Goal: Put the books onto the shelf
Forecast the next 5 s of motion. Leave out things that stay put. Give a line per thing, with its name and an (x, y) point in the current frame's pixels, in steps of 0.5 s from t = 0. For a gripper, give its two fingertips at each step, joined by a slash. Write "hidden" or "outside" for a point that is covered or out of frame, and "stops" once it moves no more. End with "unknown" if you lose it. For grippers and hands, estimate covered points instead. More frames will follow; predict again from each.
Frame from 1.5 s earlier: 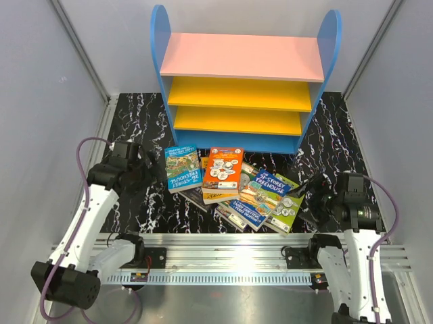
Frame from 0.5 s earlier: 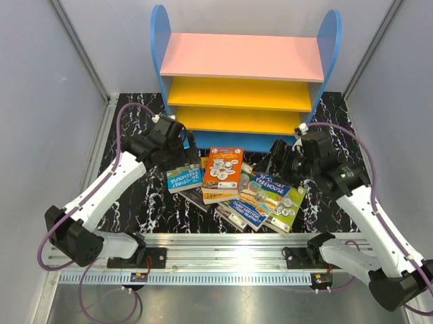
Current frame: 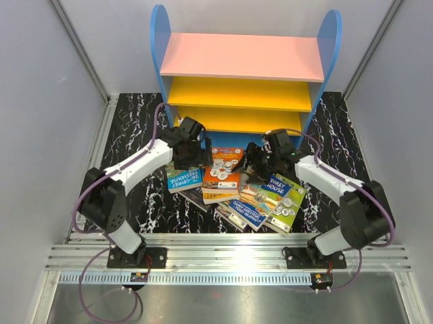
orange book: (223, 170) (226, 169) (229, 168) (230, 149) (229, 138) (227, 146) (265, 113) (282, 109) (292, 103) stops
robot's left gripper: (189, 169)/(211, 166) (200, 167)/(221, 166) (213, 171)/(234, 173) (210, 163)/(232, 165) (170, 150)/(196, 150) (166, 159)/(192, 158) (174, 159)/(199, 159) (187, 158)/(211, 159) (227, 137)/(251, 138) (245, 128)/(268, 129) (246, 127)/(270, 129)
robot's right gripper: (233, 172)/(247, 182) (229, 170)/(237, 176) (237, 173)/(243, 177) (240, 158)/(246, 161) (247, 87)/(251, 89) (239, 133)/(242, 137) (289, 104)/(289, 109) (304, 108)/(303, 114) (312, 101)/(311, 107) (311, 102)/(311, 107) (307, 104)/(305, 126)

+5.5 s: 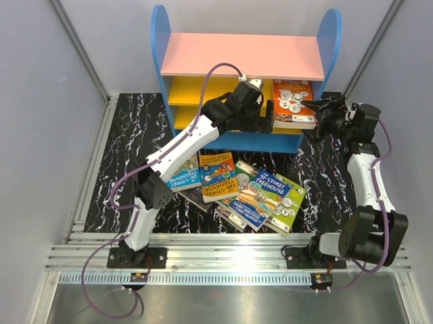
orange book: (294, 103) (293, 101) (292, 94) stops
yellow 130-Storey Treehouse book: (219, 178) (219, 178) (219, 178) (219, 178) (219, 177) (219, 177) (220, 177) (219, 175) (217, 173) (233, 154) (250, 133)
robot's left gripper: (247, 127)/(270, 129) (246, 127)/(270, 129) (244, 129)/(268, 131) (231, 134)/(255, 135) (206, 155)/(231, 156) (187, 189)/(210, 188) (199, 193)/(220, 193) (203, 195)/(223, 194) (209, 192)/(213, 191) (210, 186)/(215, 186) (240, 152)/(245, 151)
robot's right gripper: (302, 103)/(299, 124) (294, 117)/(293, 125) (292, 113)/(291, 118) (294, 99)/(291, 119) (287, 117)/(287, 137) (236, 160)/(250, 173) (228, 171)/(241, 182) (228, 176)/(235, 184) (227, 176)/(233, 183) (238, 165)/(249, 174) (268, 156)/(280, 165)

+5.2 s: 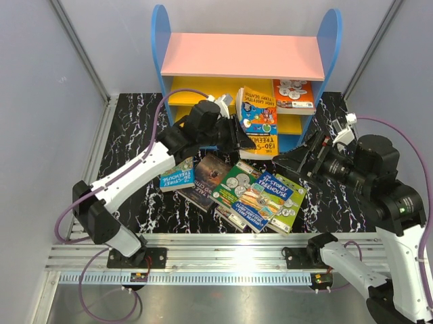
yellow 130-Storey Treehouse book: (258, 124) (261, 118) (265, 114) (278, 112) (290, 104) (292, 98) (291, 94) (291, 92) (291, 89) (292, 85) (293, 80)
blue, pink and yellow bookshelf: (243, 85) (243, 85) (243, 85) (243, 84) (244, 82) (244, 80) (244, 78) stops
robot's left gripper: (250, 147)/(255, 145) (255, 133)/(260, 132) (256, 139)/(261, 137) (271, 136)/(276, 133) (283, 118)/(288, 115) (284, 117)/(288, 113) (285, 111)/(288, 107) (282, 108)/(286, 104) (282, 108)/(286, 103) (261, 122)/(270, 108) (246, 132)/(257, 119)
robot's right gripper: (274, 157)/(287, 167) (277, 157)/(292, 166) (276, 157)/(292, 166) (279, 157)/(296, 167) (283, 150)/(302, 162) (291, 126)/(306, 142) (298, 118)/(305, 137) (297, 102)/(302, 119) (298, 104)/(299, 107) (304, 101)/(305, 106) (302, 91)/(302, 95)

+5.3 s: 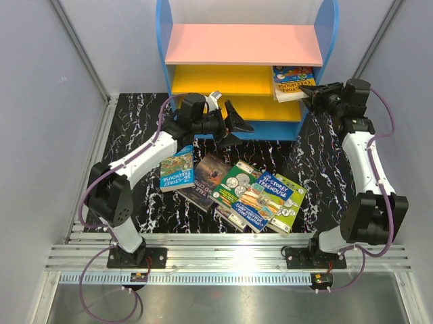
robot's left gripper: (242, 141)/(253, 130) (241, 144)/(252, 133) (240, 144)/(252, 133) (240, 144)/(251, 134) (240, 144)/(252, 134) (239, 144)/(251, 134) (237, 146)/(250, 136) (228, 154)/(243, 147) (233, 184)/(252, 186) (242, 198)/(260, 201) (246, 200)/(248, 200)
robot's right gripper: (302, 87)/(301, 93) (309, 81)/(308, 104) (303, 95)/(303, 102) (302, 94)/(302, 99) (301, 92)/(300, 96) (296, 92)/(296, 95) (295, 90)/(295, 94) (300, 93)/(304, 112) (280, 178)/(290, 199) (263, 193)/(275, 212) (268, 196)/(271, 201)

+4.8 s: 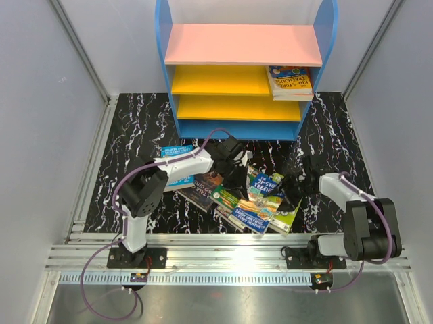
dark blue 91-Storey Treehouse book: (259, 203) (266, 182) (261, 129) (256, 113) (252, 98) (251, 87) (257, 78) (249, 68) (248, 78) (247, 88) (253, 107)
robot's left gripper: (246, 200)/(247, 200) (240, 189)/(256, 189) (210, 153)/(230, 154) (188, 122)/(208, 119) (213, 103)/(226, 100) (226, 93)/(227, 92) (231, 72)/(232, 71) (223, 63)/(224, 60) (221, 63)/(221, 59) (224, 90)/(223, 86) (231, 114)/(232, 111)
robot's right gripper: (264, 197)/(271, 208) (273, 176)/(277, 181) (270, 123)/(273, 128) (263, 88)/(264, 94) (262, 90)/(262, 97) (262, 86)/(262, 92) (264, 74)/(261, 97) (263, 77)/(261, 99) (254, 83)/(257, 104) (254, 82)/(256, 98) (261, 109)/(262, 114)

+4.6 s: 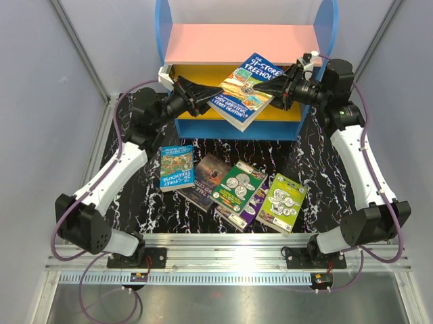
dark blue 91-Storey Treehouse book: (246, 91) (255, 112) (264, 128) (272, 131) (275, 126) (271, 115) (267, 105) (258, 108) (261, 100) (264, 91) (266, 85)
robot's left gripper: (223, 93)/(222, 89) (235, 119)/(236, 116) (241, 140)/(243, 139) (258, 156)/(259, 154) (264, 146)/(266, 144) (252, 121)/(253, 119) (247, 113)/(249, 111) (242, 114)/(245, 111) (240, 95)/(243, 91) (245, 96)/(247, 92) (248, 93)/(248, 89)
robot's right gripper: (254, 88)/(255, 93) (264, 112)/(264, 117) (266, 123)/(267, 128) (264, 105)/(270, 123) (273, 105)/(278, 123) (266, 113)/(268, 131) (268, 113)/(266, 133) (275, 117)/(270, 135) (274, 123)/(277, 141) (273, 111)/(274, 130) (273, 109)/(273, 125)

